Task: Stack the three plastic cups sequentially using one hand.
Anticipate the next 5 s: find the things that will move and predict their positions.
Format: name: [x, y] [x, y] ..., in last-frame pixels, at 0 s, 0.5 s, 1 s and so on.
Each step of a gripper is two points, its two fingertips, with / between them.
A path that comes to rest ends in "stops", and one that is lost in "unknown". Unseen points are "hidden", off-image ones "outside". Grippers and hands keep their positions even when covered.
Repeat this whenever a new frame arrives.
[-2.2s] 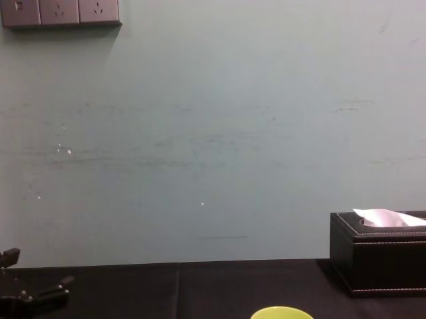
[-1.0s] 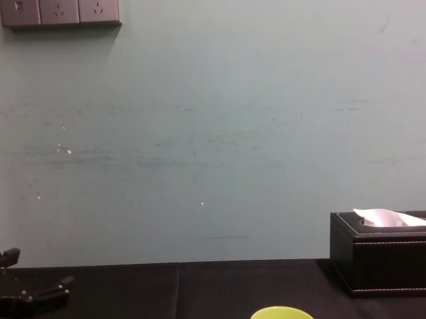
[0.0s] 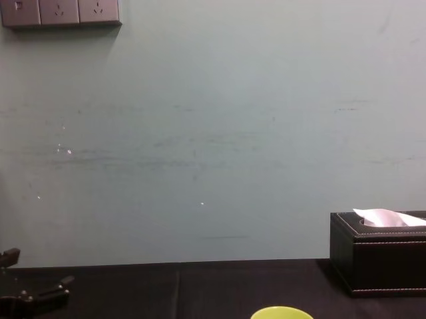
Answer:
blue plastic cup: hidden hidden hidden hidden hidden hidden hidden [409, 291] [379, 252] [324, 248] [299, 261]
right gripper: outside outside outside outside outside outside outside outside [389, 254]/[394, 224] [316, 246]/[334, 219] [288, 260]/[308, 233]

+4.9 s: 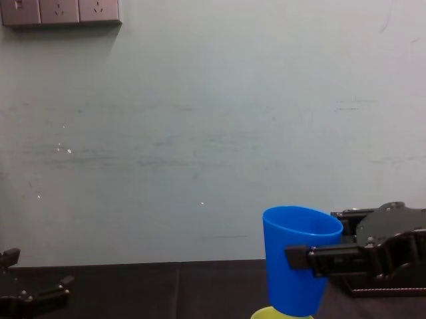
blue plastic cup: [300, 259] [296, 270] [292, 279] [289, 286] [287, 293] [286, 299] [285, 304] [283, 308] stops
right gripper: [290, 257]/[309, 231] [284, 271]/[306, 243] [280, 285]/[301, 256] [277, 298]/[298, 267] [276, 307]/[300, 272] [284, 300]/[314, 262] [307, 280]/[338, 243] [330, 260]/[363, 225] [386, 279]/[414, 242] outside outside

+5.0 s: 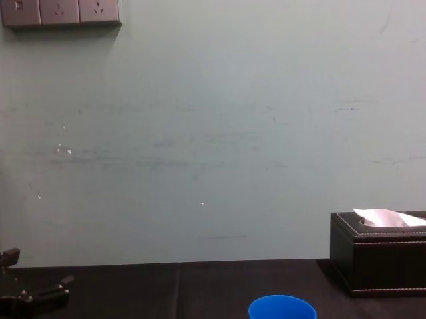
purple plastic cup: hidden hidden hidden hidden hidden hidden hidden hidden [360, 317] [373, 280] [334, 247]

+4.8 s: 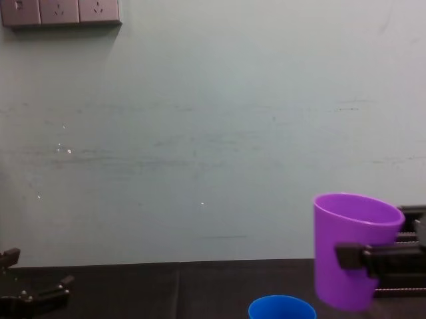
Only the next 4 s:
purple plastic cup: [353, 249] [305, 244] [297, 255] [290, 266] [288, 275] [288, 280] [287, 287] [285, 295] [283, 303]
right gripper: [339, 256]/[363, 226] [289, 251]/[316, 225] [281, 262]/[308, 236] [274, 274]/[300, 247] [272, 286]/[298, 257] [272, 292]/[298, 263] [285, 279]/[316, 249] [302, 261]/[338, 231] [319, 243]/[360, 212]

